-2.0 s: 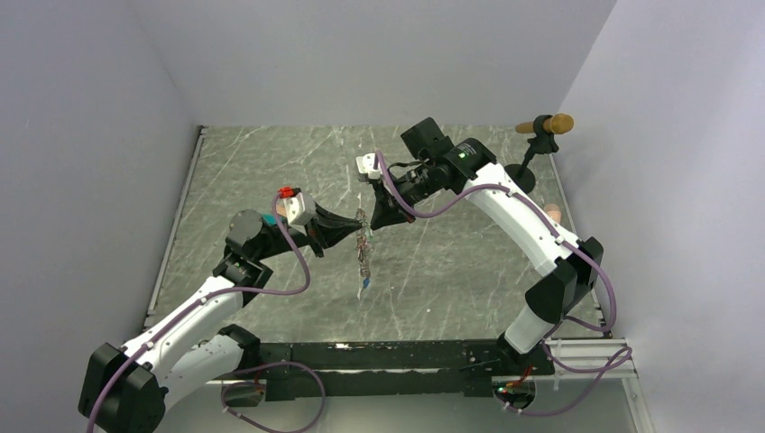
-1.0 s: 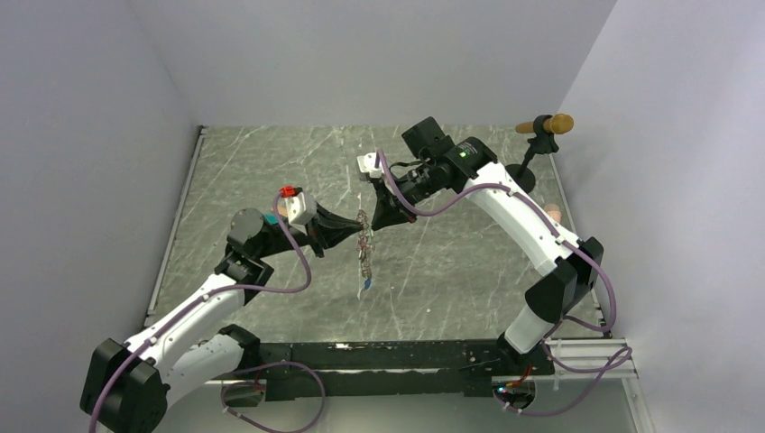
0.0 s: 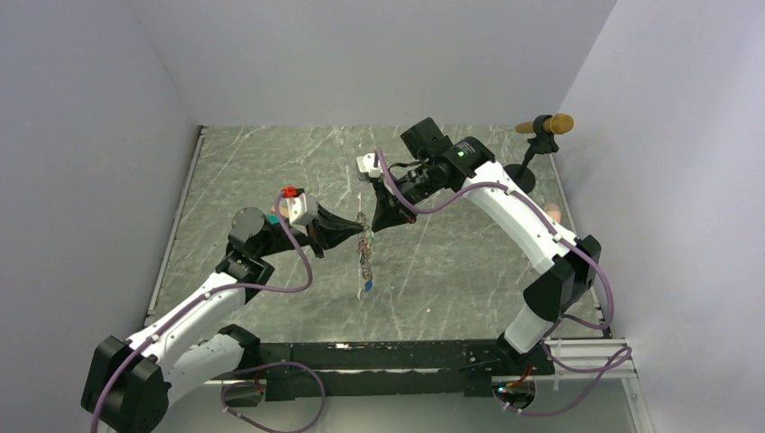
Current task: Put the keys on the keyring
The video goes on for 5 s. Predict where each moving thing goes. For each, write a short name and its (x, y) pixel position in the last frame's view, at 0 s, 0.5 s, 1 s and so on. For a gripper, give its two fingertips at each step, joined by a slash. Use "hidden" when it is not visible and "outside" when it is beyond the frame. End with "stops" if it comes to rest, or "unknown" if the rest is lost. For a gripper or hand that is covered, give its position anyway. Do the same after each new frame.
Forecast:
robot's right gripper: (371, 230)/(371, 230) (371, 230)/(371, 230) (370, 230)/(370, 230) (369, 230)/(369, 230) (369, 230)/(369, 230) (369, 232)/(369, 232) (370, 234)/(370, 234) (371, 241)/(371, 241) (370, 246)/(370, 246) (369, 241)/(369, 241) (366, 240)/(366, 240)

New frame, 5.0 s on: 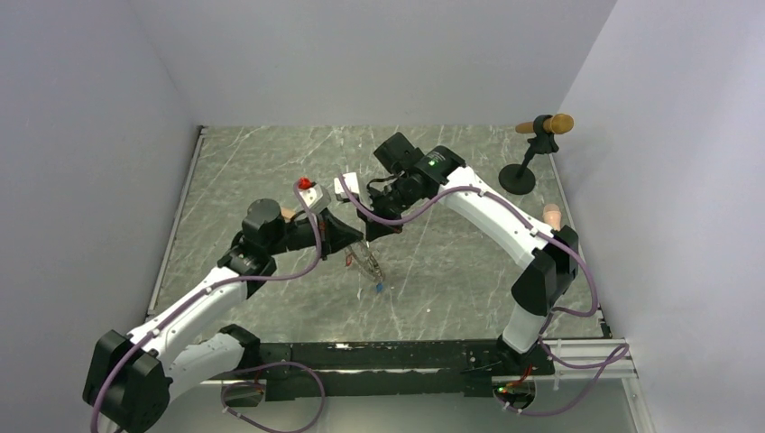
robot's right gripper: (366, 240)/(366, 240) (361, 238)/(361, 238) (359, 236)/(359, 236) (360, 237)/(359, 234) (365, 242)/(362, 233) (371, 233)/(369, 223) stops

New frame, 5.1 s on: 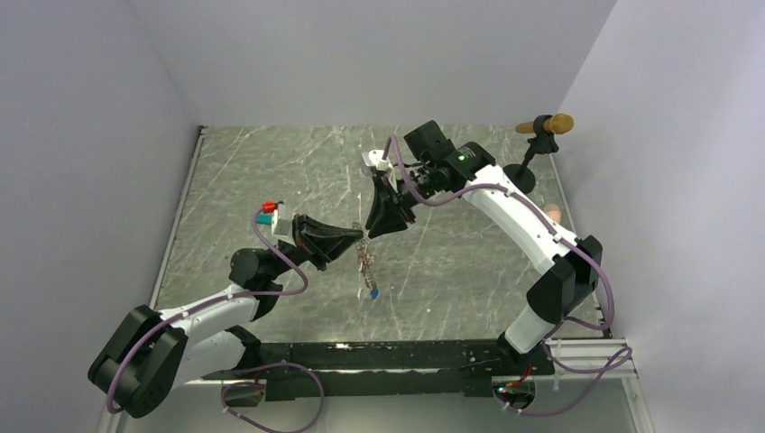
metal keyring with tagged keys: (365, 260) (364, 259) (365, 259) (380, 245) (382, 246) (380, 250) (374, 255) (381, 257) (377, 258) (375, 258) (370, 251)
robot's left gripper: (362, 233)/(362, 233) (362, 233)/(362, 233) (360, 229)/(361, 235) (344, 214)/(358, 244) (363, 224)/(370, 236) (370, 229)/(375, 240) (373, 231)/(375, 237) (376, 236)/(376, 236) (376, 235)/(377, 238) (374, 236)/(374, 236) (366, 228)/(366, 228)
robot's right gripper: (368, 236)/(365, 229) (364, 239)/(363, 236) (365, 239)/(365, 239) (379, 228)/(379, 228) (383, 228)/(383, 228) (380, 231)/(380, 231) (378, 233)/(378, 233) stops

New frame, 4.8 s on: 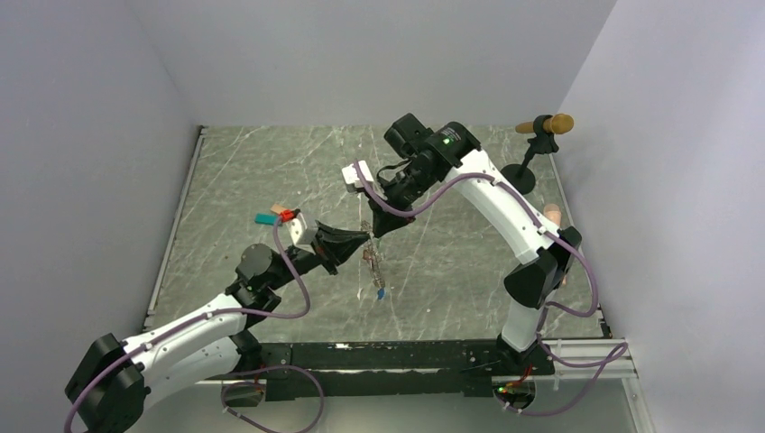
metal keyring with tagged keys: (372, 257) (367, 238) (369, 242) (372, 245) (374, 249) (373, 246) (375, 246) stops
robot's left gripper: (368, 233)/(368, 233) (365, 220)/(365, 220) (366, 221)/(366, 221) (371, 226)/(371, 226) (371, 226)/(371, 226) (370, 225)/(370, 225) (362, 218)/(370, 232) (367, 212)/(375, 229) (371, 221)/(377, 234) (379, 224)/(380, 228) (380, 226)/(380, 226)
robot's right gripper: (375, 236)/(374, 234) (378, 239)/(375, 233) (385, 222)/(383, 215) (377, 226)/(375, 220) (373, 228)/(371, 225) (372, 228)/(371, 226) (374, 226)/(374, 226) (381, 225)/(381, 225) stops

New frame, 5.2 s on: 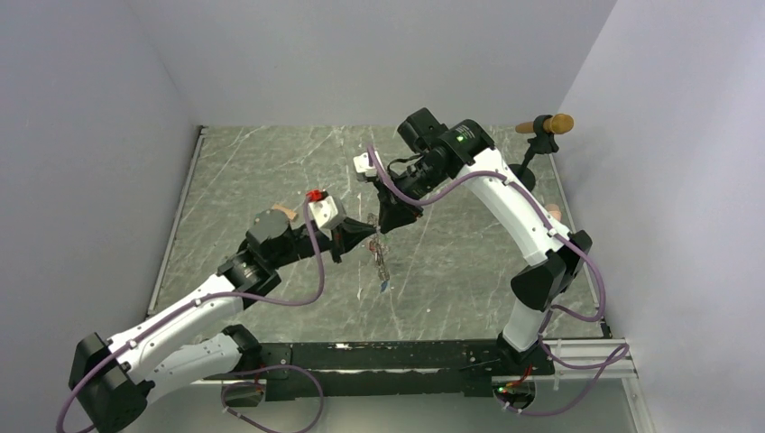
metal keyring with tagged keys: (378, 251) (369, 244) (363, 238) (363, 236) (363, 235) (366, 234) (369, 234) stops
robot's left gripper: (375, 228)/(375, 228) (366, 224)/(366, 224) (361, 215)/(361, 215) (363, 213)/(363, 213) (361, 211)/(361, 211) (362, 210)/(362, 210) (364, 212)/(364, 212) stops
robot's right gripper: (381, 231)/(379, 226) (384, 229)/(379, 215) (377, 222)/(373, 207) (368, 218)/(367, 203) (370, 217)/(369, 199) (373, 214)/(373, 203) (369, 214)/(369, 209) (368, 220)/(367, 216) stops

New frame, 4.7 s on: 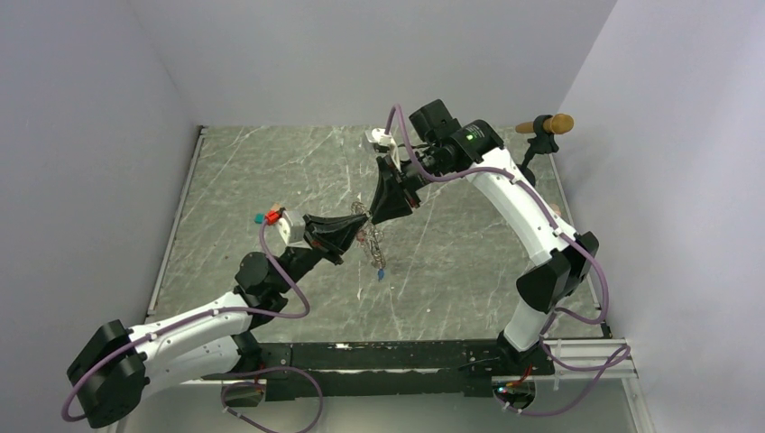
robot's left gripper: (366, 215)/(366, 215) (367, 216)/(367, 216) (351, 210)/(364, 227) (362, 205)/(378, 238) (377, 219)/(382, 231) (381, 222)/(381, 222) (382, 222)/(383, 223) (381, 224)/(381, 224) (372, 226)/(372, 226) stops
robot's right gripper: (371, 221)/(369, 215) (369, 217)/(369, 217) (375, 219)/(375, 219) (383, 222)/(383, 222) (384, 223)/(384, 223) (385, 225)/(385, 225) (385, 225)/(385, 225) (384, 227)/(383, 225) (382, 234)/(379, 225) (385, 226)/(381, 216) (381, 224)/(380, 221)

